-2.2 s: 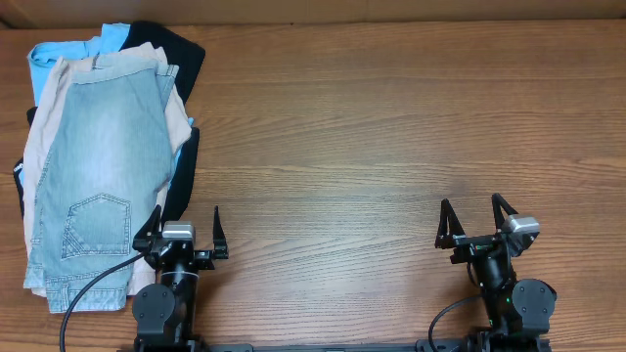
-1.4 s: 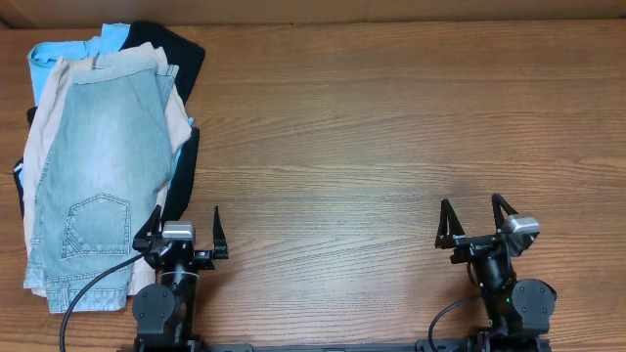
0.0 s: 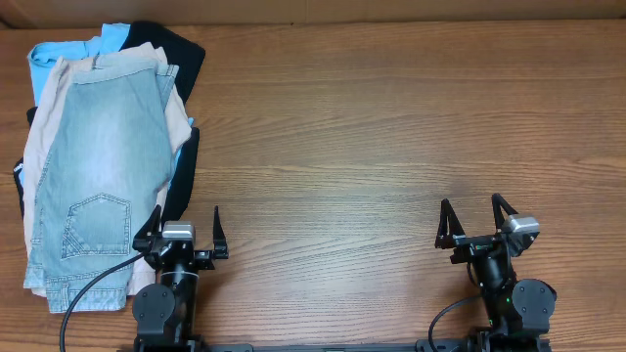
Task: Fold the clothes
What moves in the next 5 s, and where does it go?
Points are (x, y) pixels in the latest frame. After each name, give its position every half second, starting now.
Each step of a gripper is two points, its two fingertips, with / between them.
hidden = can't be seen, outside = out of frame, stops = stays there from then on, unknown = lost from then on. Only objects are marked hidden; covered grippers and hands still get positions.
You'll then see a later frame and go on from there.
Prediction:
light blue denim shorts: (101, 176) (101, 176) (101, 176) (101, 176) (101, 176) (101, 176) (101, 176) (101, 176) (101, 176) (105, 174) (201, 151)
robot's left gripper: (162, 207)/(215, 208) (162, 207)/(215, 208) (162, 207)/(215, 208) (162, 207)/(215, 208) (169, 205)/(222, 209) (151, 197)/(211, 203) (161, 119)/(217, 124) (65, 159)/(109, 139) (47, 180)/(87, 164) (77, 182)/(78, 182) (160, 94)/(160, 94)
robot's right gripper: (445, 200)/(493, 195) (445, 200)/(493, 195) (445, 200)/(493, 195) (445, 200)/(493, 195) (445, 198)/(494, 191) (449, 182)/(500, 172) (435, 71)/(476, 70) (413, 72)/(446, 74) (413, 77)/(444, 80) (418, 74)/(441, 75) (496, 49)/(513, 59)

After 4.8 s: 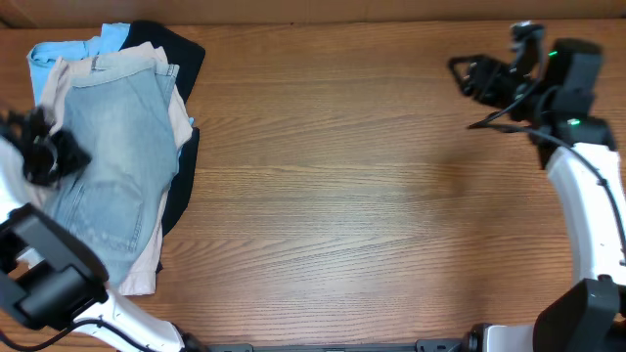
light blue denim shorts: (111, 170) (336, 123) (417, 149) (410, 179) (409, 174) (409, 174) (409, 174) (409, 174) (408, 174) (400, 174) (373, 177)
robot's left gripper: (93, 153)/(93, 153) (326, 59)/(326, 59) (370, 81)/(375, 85) (346, 59)/(368, 76) (269, 47)/(308, 69) (230, 51)/(272, 68) (230, 53)/(270, 69) (213, 46)/(257, 60) (207, 46)/(252, 59) (153, 36)/(195, 37) (159, 57)/(202, 57)
robot's right gripper: (454, 62)/(471, 68) (529, 60)/(545, 73) (540, 75)/(560, 89) (507, 76)/(531, 89) (446, 108)/(471, 120) (431, 129)/(449, 140) (427, 135)/(427, 135) (386, 122)/(407, 126) (397, 135)/(398, 135) (319, 144)/(321, 143) (274, 190)/(312, 167)

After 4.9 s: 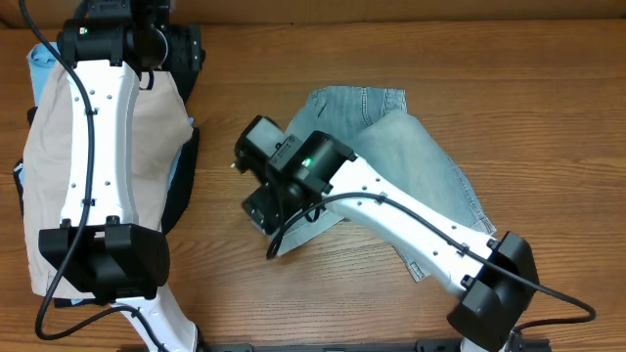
light blue denim shorts: (373, 177) (373, 177) (373, 177) (359, 176) (346, 175) (347, 176) (352, 192) (356, 204) (358, 206) (358, 206) (353, 196)
robot's left gripper: (158, 53)/(201, 52) (223, 42)/(266, 57) (294, 98)/(327, 120) (281, 137)/(282, 137) (258, 124)/(258, 124) (253, 121)/(253, 121) (241, 148)/(241, 148) (237, 187)/(246, 187) (244, 108)/(280, 118) (295, 102)/(320, 128) (309, 127)/(311, 129)
robot's right gripper: (261, 215)/(292, 189) (393, 100)/(436, 106) (400, 103)/(440, 112) (404, 118)/(423, 123) (365, 107)/(393, 108) (368, 137)/(369, 137) (390, 154)/(394, 154) (386, 170)/(398, 173) (367, 121)/(402, 122) (386, 121)/(421, 125) (389, 118)/(423, 123)

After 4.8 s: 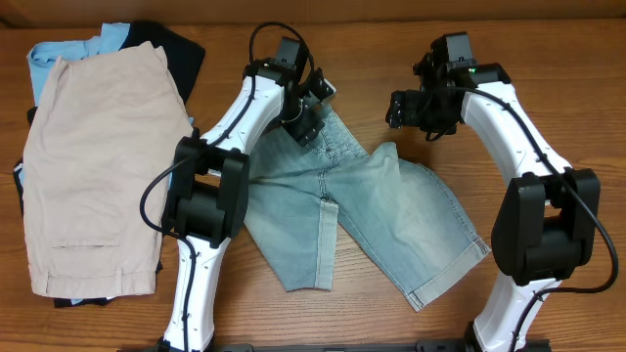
light blue denim shorts: (358, 206) (345, 180) (331, 150) (328, 132) (331, 127) (331, 125) (331, 125) (332, 123) (337, 123) (344, 124) (333, 149)
robot's left gripper: (296, 112)/(316, 133) (302, 120)/(302, 121) (301, 45)/(302, 45) (308, 22)/(309, 23) (300, 22)/(301, 23) (297, 27)/(298, 27) (303, 21)/(304, 22) (300, 19)/(301, 20) (335, 26)/(336, 26) (342, 34)/(343, 35) (330, 81)/(331, 82)
robot's right gripper: (388, 119)/(424, 124) (386, 112)/(420, 117) (367, 93)/(398, 96) (350, 87)/(378, 85) (371, 76)/(405, 77) (358, 74)/(387, 73) (338, 60)/(348, 49) (356, 53)/(355, 51) (372, 66)/(376, 72) (392, 74)/(412, 82) (386, 73)/(405, 82)

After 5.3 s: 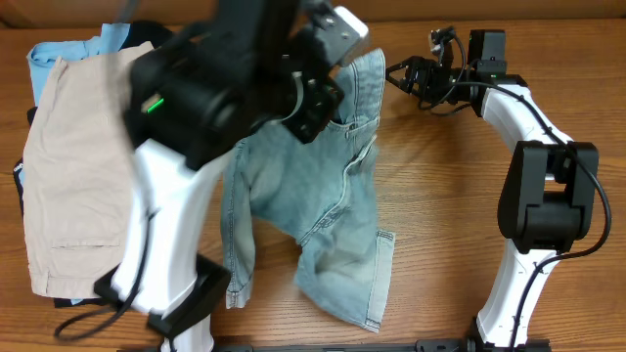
light blue denim shorts: (313, 186) (318, 190) (321, 186) (320, 185) (316, 183) (313, 171) (313, 123) (341, 114) (331, 132) (347, 161) (354, 135)
robot's left gripper: (331, 98)/(331, 99) (332, 100)/(333, 101) (334, 94)/(335, 94) (334, 94)/(335, 94) (326, 86)/(327, 87) (319, 64)/(320, 64) (271, 22)/(272, 22) (246, 28)/(247, 29) (179, 73)/(180, 74) (222, 68)/(223, 68) (276, 21)/(277, 21)
robot's right gripper: (384, 75)/(400, 83) (390, 92)/(404, 100) (373, 112)/(378, 116) (375, 130)/(371, 135) (357, 140)/(354, 144) (359, 139)/(359, 139) (418, 88)/(418, 88) (494, 73)/(495, 73) (562, 119)/(562, 119) (563, 97)/(563, 97) (486, 41)/(486, 41)

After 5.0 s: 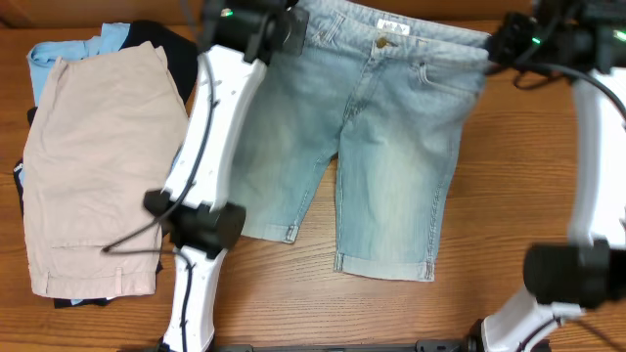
light blue denim shorts: (354, 135) (344, 143) (344, 143) (344, 143) (344, 143) (344, 143) (360, 146) (384, 151) (397, 156) (407, 160) (405, 162)
robot's left gripper: (276, 21)/(277, 21) (237, 17)/(273, 18) (222, 71)/(263, 66) (230, 105)/(274, 100) (234, 118)/(280, 116) (237, 84)/(281, 93) (243, 58)/(286, 69) (271, 22)/(311, 38) (283, 60)/(321, 75) (273, 82)/(312, 93) (253, 118)/(293, 121)
robot's right gripper: (486, 41)/(486, 41) (444, 41)/(477, 57) (438, 77)/(472, 101) (406, 111)/(450, 127) (368, 159)/(414, 167) (360, 198)/(401, 207) (404, 188)/(438, 212) (470, 169)/(498, 204) (491, 117)/(528, 150) (490, 125)/(530, 157) (477, 126)/(519, 155)

